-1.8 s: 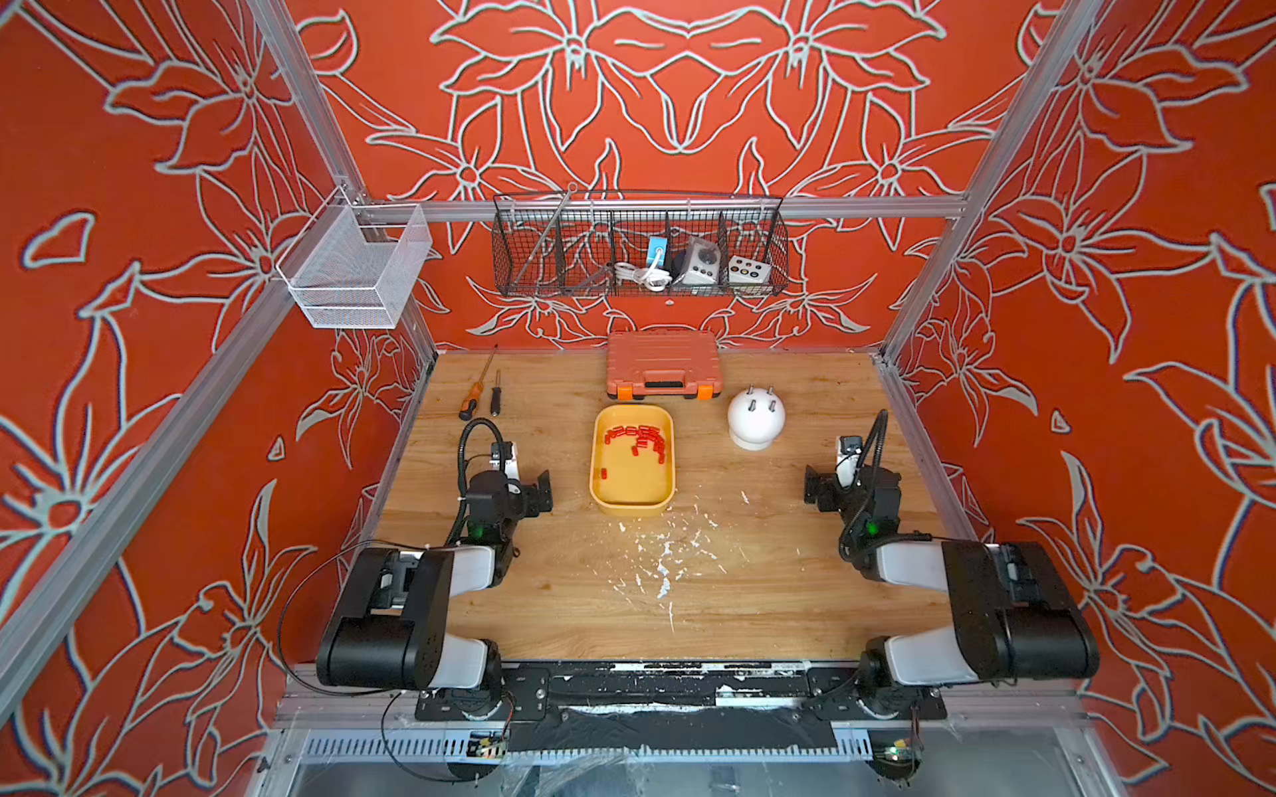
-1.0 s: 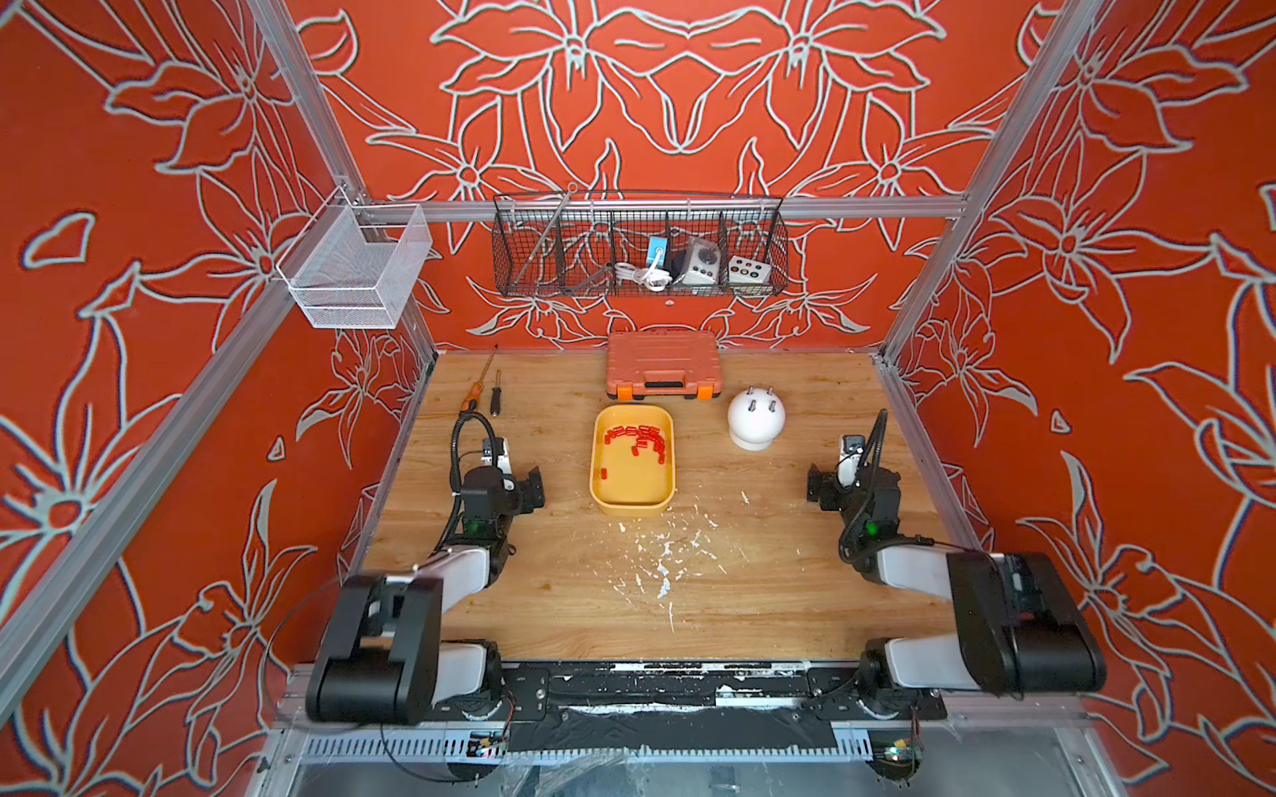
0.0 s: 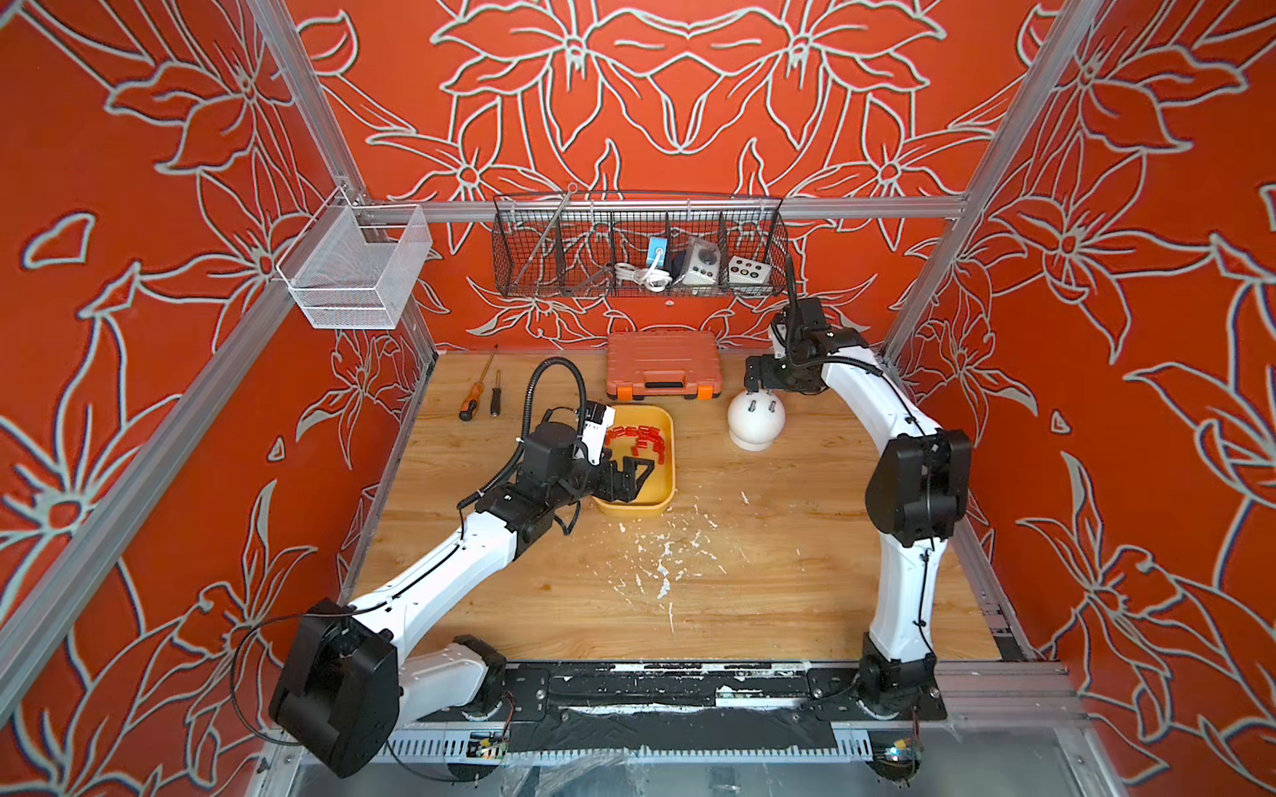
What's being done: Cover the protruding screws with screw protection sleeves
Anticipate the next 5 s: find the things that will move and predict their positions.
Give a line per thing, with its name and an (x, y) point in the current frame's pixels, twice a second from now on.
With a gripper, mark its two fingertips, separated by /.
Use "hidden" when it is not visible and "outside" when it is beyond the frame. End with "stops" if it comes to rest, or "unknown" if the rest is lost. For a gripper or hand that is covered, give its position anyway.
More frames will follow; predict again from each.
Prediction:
white dome with screws: (756, 418) (756, 420) (749, 440) (738, 457) stops
left gripper: (642, 458)/(654, 464) (640, 462)/(652, 468) (638, 467)/(650, 473) (633, 475)/(645, 481) (621, 464)/(640, 463) (611, 453)/(637, 445) (617, 456)/(640, 449) (621, 457)/(639, 451) stops
right gripper: (750, 379)/(752, 389) (745, 394)/(750, 405) (739, 416)/(745, 428) (727, 433)/(733, 445) (741, 443)/(746, 461) (758, 449)/(762, 473) stops

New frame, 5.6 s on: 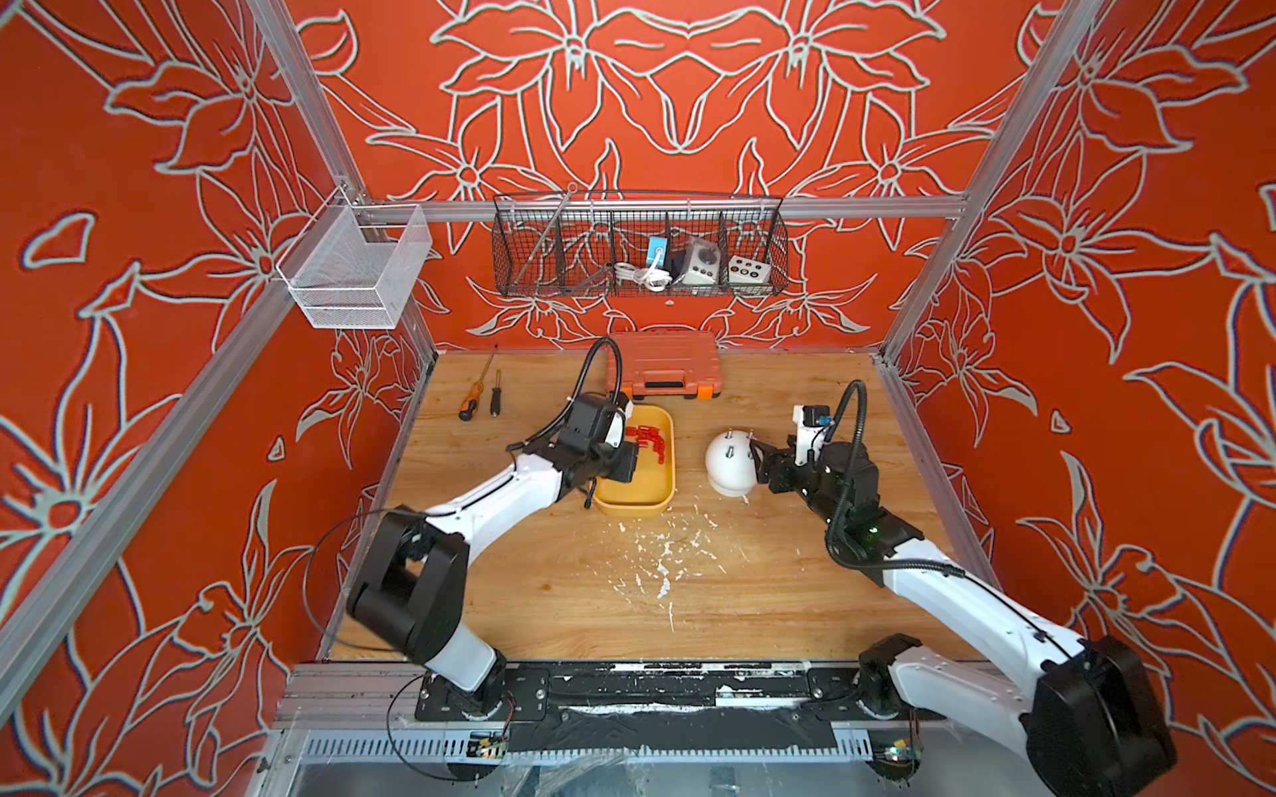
red screw sleeve: hidden (648, 510) (668, 552) (671, 562) (672, 566) (672, 566) (672, 564) (672, 564) (671, 564) (664, 556) (649, 535)
left gripper: (626, 464)/(634, 466) (644, 508)/(646, 514) (666, 552)/(668, 558) (667, 560)/(668, 566) (668, 564)/(668, 570) (668, 564)/(668, 570) (669, 562)/(669, 568) (670, 562)/(670, 568) (668, 561)/(669, 569) (659, 554)/(663, 567) (641, 538)/(652, 560)
right gripper: (752, 440)/(758, 474) (728, 454)/(712, 472) (708, 492)/(702, 520) (691, 518)/(688, 551) (678, 533)/(677, 566) (671, 539)/(672, 568) (668, 548)/(670, 568) (668, 550)/(670, 568) (668, 554)/(670, 566) (663, 550)/(665, 556) (651, 529)/(653, 535)

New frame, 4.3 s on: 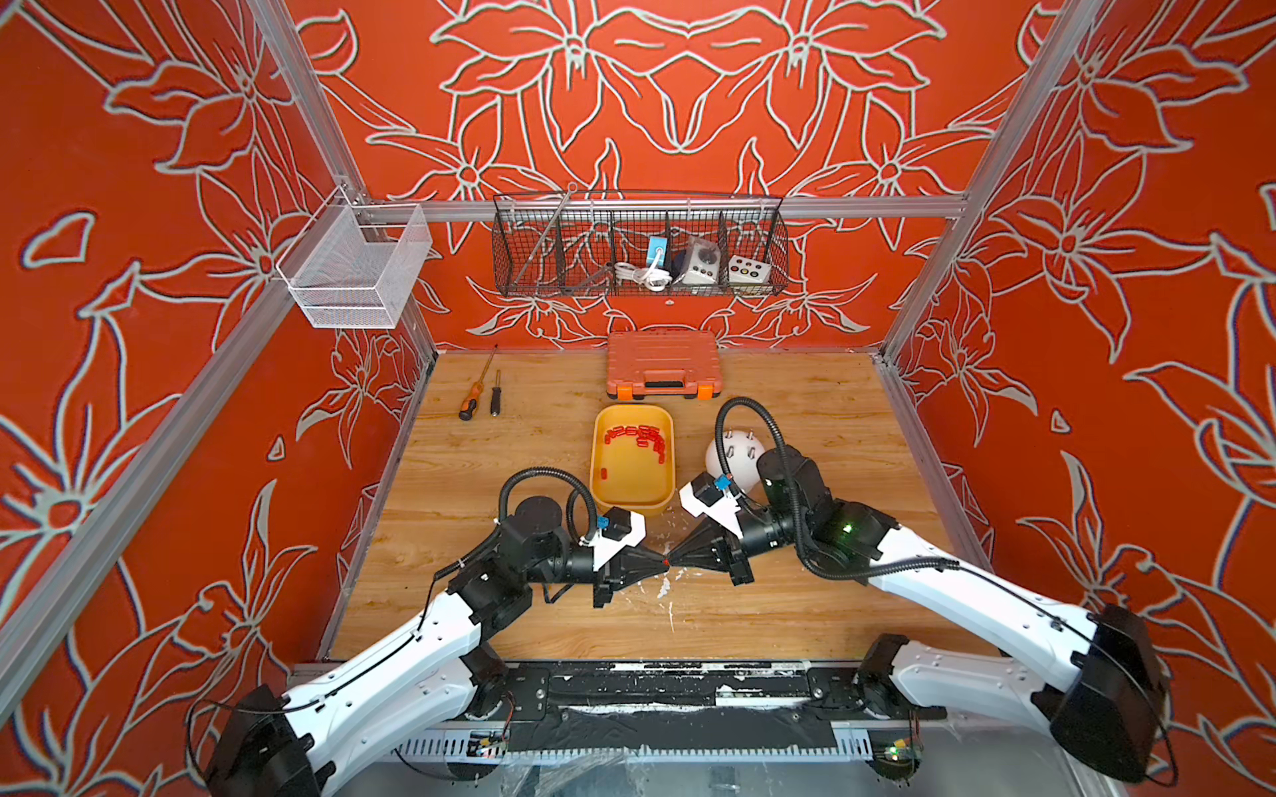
red screw sleeve: (670, 564) (655, 543) (641, 522) (628, 517) (624, 526) (624, 528) (623, 528) (622, 528) (622, 530) (626, 526) (650, 507)
left gripper: (666, 560)/(668, 570) (648, 545)/(656, 563) (631, 529)/(645, 556) (620, 519)/(637, 549) (622, 523)/(631, 538) (622, 526)/(628, 534) (621, 525)/(629, 535) (620, 524)/(630, 536) stops
right gripper: (668, 558)/(670, 564) (656, 537)/(658, 543) (643, 517)/(645, 522) (633, 509)/(634, 515) (629, 520)/(629, 526) (626, 522)/(628, 528) (626, 521)/(627, 527) (626, 520)/(626, 526) (626, 522)/(626, 528) (629, 520)/(630, 526) (654, 499)/(654, 505)

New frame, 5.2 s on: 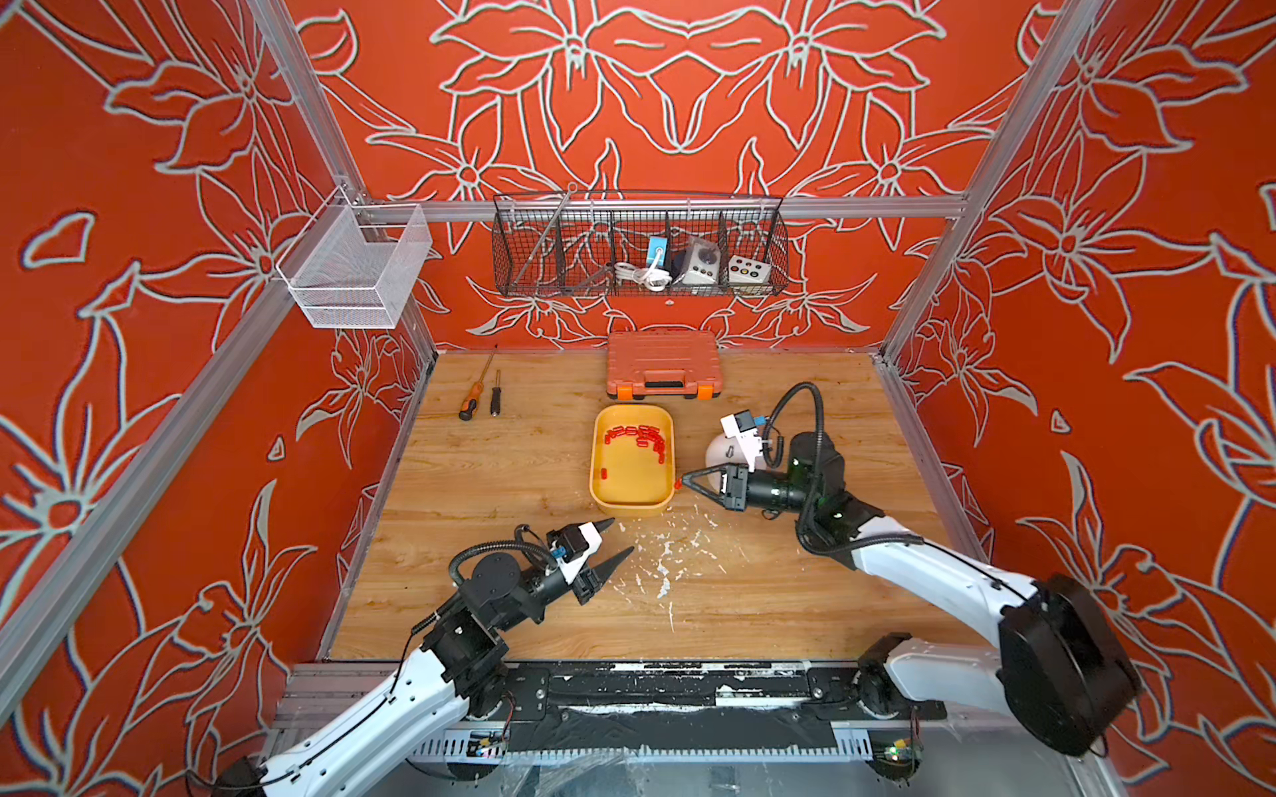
red screw sleeve: (678, 484) (752, 456) (758, 446) (754, 440) (754, 442) (753, 447) (752, 451) stops
right gripper: (682, 476)/(682, 482) (756, 452)/(756, 458) (760, 440)/(760, 446) (756, 438)/(756, 444) (756, 438)/(756, 444) (755, 443)/(755, 449) stops

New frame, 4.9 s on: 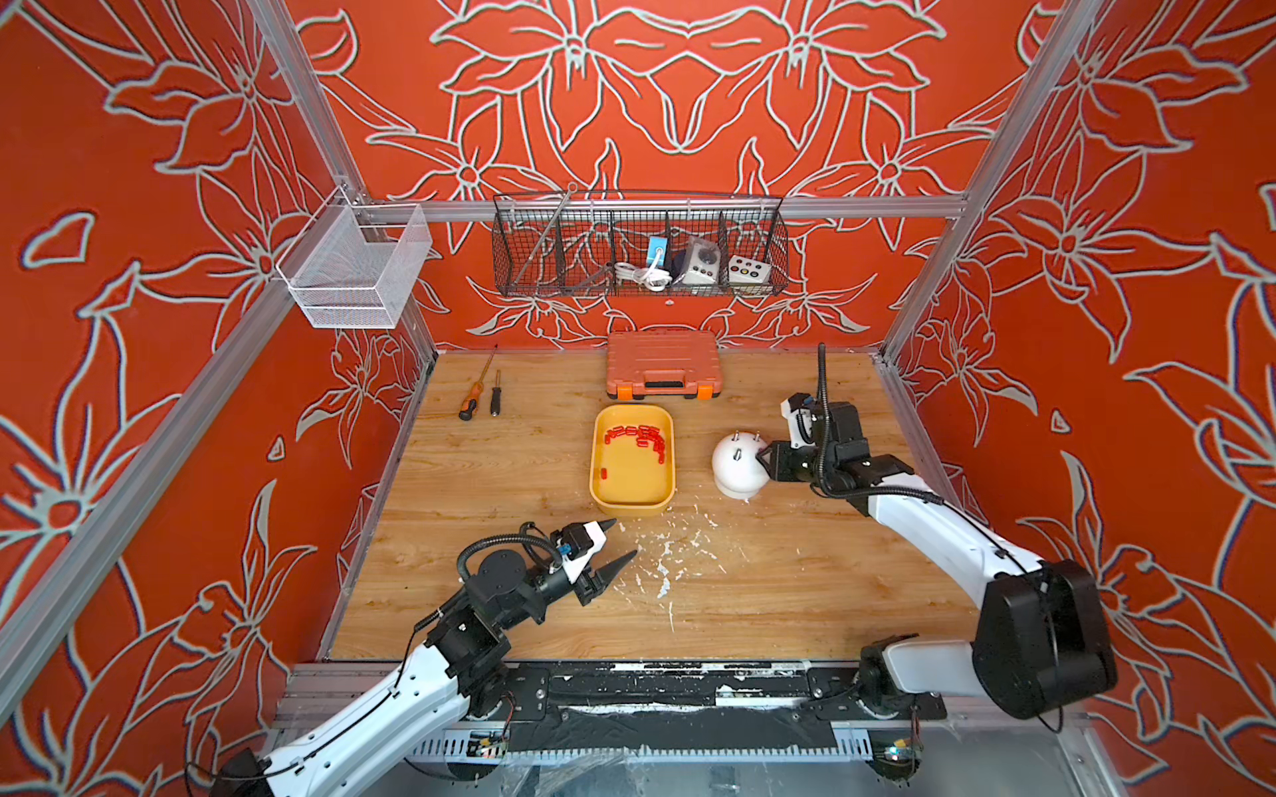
left gripper: (616, 518)/(636, 550) (616, 518)/(636, 550) (616, 518)/(636, 550) (616, 518)/(636, 550) (615, 518)/(636, 549) (614, 518)/(636, 548) (608, 468)/(624, 476) (614, 437)/(628, 431) (623, 438)/(638, 438) (619, 438)/(632, 446) (618, 438)/(626, 446)
right gripper: (756, 452)/(758, 458) (759, 436)/(759, 442) (756, 441)/(757, 447) (754, 444)/(756, 450) (755, 442)/(757, 448) (756, 440)/(758, 447) (767, 427)/(771, 438) (774, 438)/(768, 449) (774, 458)/(757, 466) stops

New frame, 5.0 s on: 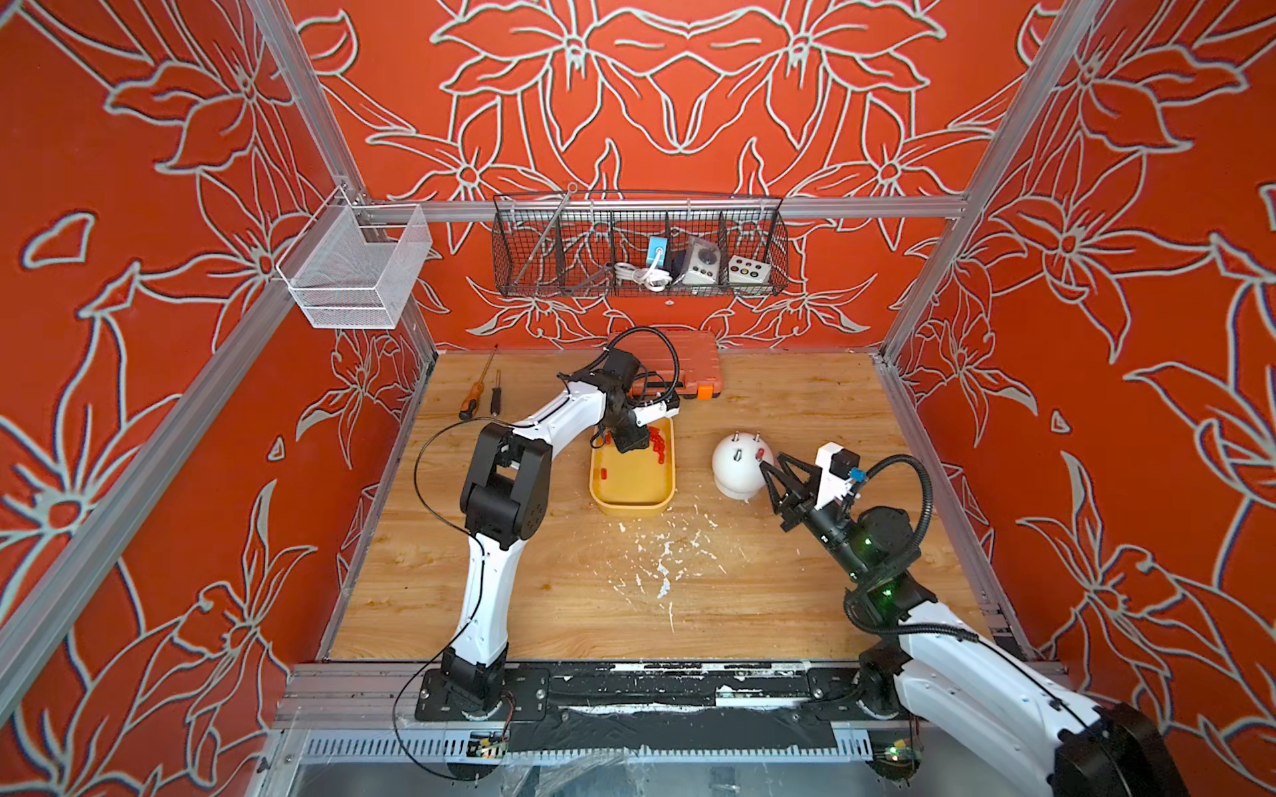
red screw sleeve: hidden hidden hidden hidden hidden hidden hidden (661, 528) (663, 551) (664, 567) (665, 569)
left gripper: (618, 438)/(626, 446) (618, 438)/(624, 442) (618, 438)/(624, 442) (619, 442)/(625, 446) (619, 447)/(625, 451) (625, 453)/(630, 457) (645, 476)/(647, 481) (659, 526)/(659, 533) (661, 549)/(661, 555) (662, 565)/(662, 571) (662, 567)/(662, 573)
right gripper: (780, 454)/(760, 462) (780, 454)/(760, 462) (780, 454)/(760, 462) (781, 454)/(761, 462) (782, 454)/(762, 462) (782, 455)/(760, 463) (760, 460)/(744, 470) (719, 479)/(712, 495) (698, 515)/(695, 539) (681, 543)/(681, 570) (672, 552)/(673, 576)

